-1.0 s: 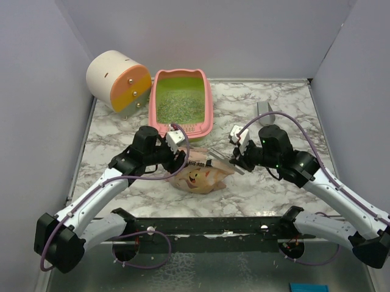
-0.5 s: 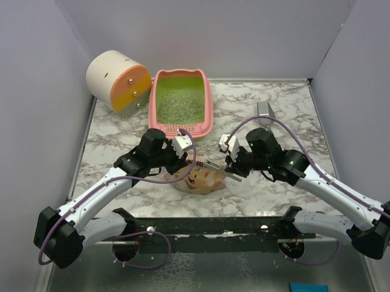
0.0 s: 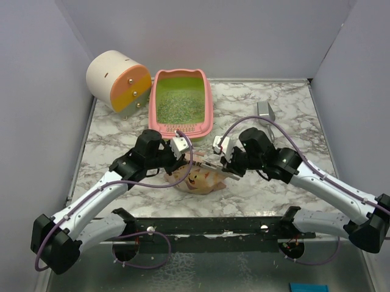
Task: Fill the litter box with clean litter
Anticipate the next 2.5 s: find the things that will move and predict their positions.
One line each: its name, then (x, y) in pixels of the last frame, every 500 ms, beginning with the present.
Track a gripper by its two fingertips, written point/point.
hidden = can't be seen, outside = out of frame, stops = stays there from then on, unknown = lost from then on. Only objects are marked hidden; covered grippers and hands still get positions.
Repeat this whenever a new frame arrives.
gray bag sealing clip: (219, 170) (214, 170) (209, 170) stops
robot's right gripper: (222, 168)/(223, 166) (215, 168)/(215, 165) (208, 168)/(208, 166) (210, 168)/(210, 166) (210, 167)/(211, 165) (209, 172)/(212, 162)

